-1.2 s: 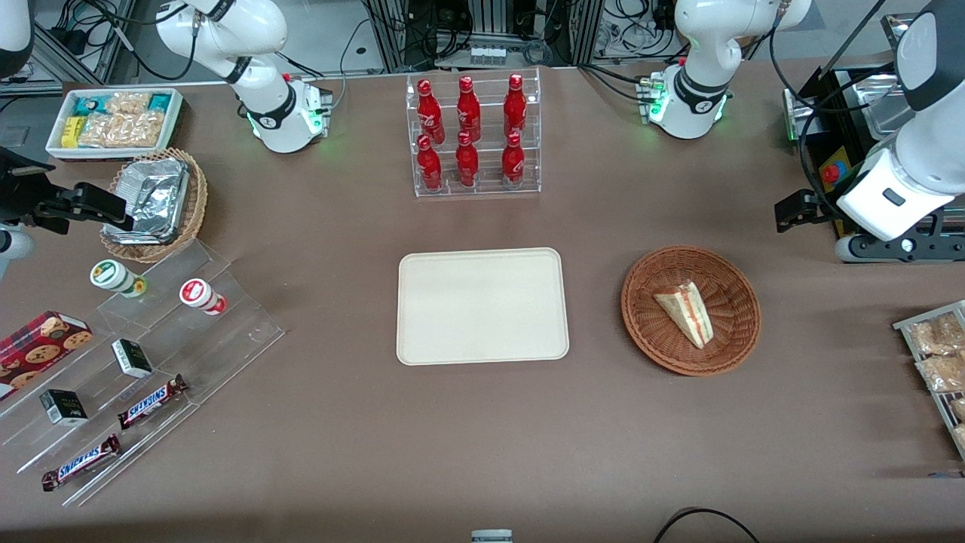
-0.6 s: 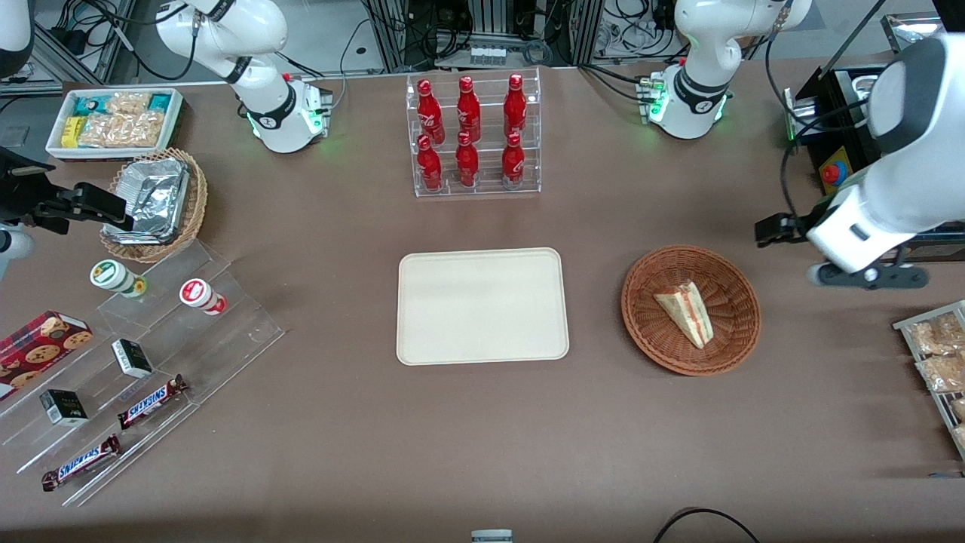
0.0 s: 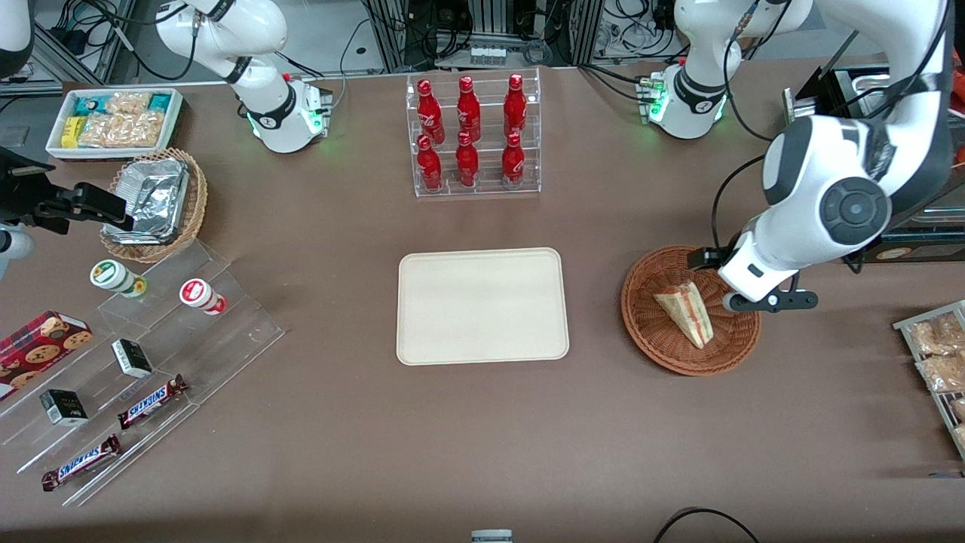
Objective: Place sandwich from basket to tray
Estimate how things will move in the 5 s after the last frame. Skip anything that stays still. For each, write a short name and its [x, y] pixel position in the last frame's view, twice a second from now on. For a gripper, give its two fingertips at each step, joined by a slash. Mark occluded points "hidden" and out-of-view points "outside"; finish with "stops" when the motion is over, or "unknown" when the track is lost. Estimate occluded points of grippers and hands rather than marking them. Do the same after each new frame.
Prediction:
wrapped triangular sandwich: [686, 312] [686, 312] [686, 312] [686, 312] [687, 313] [690, 315] [687, 316] [619, 307] [546, 298] [498, 292] [485, 300]
gripper: [697, 266]/[746, 263] [675, 289]/[713, 272] [669, 302]/[700, 280] [664, 307]/[694, 285] [671, 303]/[684, 293] [682, 304]/[689, 300] [682, 300]/[689, 295] [612, 283]/[620, 281] [538, 274]/[546, 272] [493, 268]/[501, 268] [479, 280]/[486, 279]

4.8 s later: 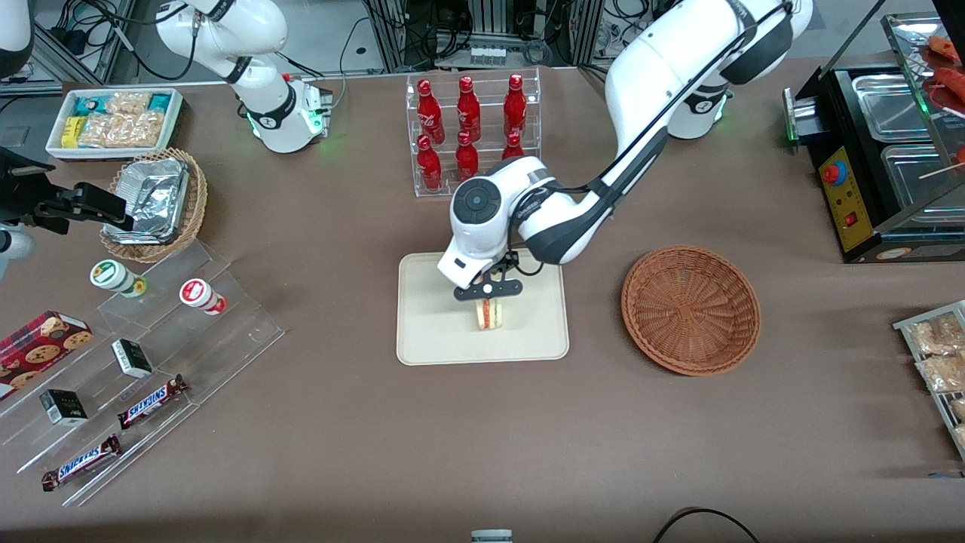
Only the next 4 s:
gripper: [483, 276]/[491, 275] [477, 286]/[485, 285] [475, 287]/[482, 286] [467, 288]/[488, 284] [455, 292]/[496, 285] [465, 290]/[510, 280] [550, 310]/[597, 302] [617, 303]/[667, 302] [713, 261]/[768, 268]

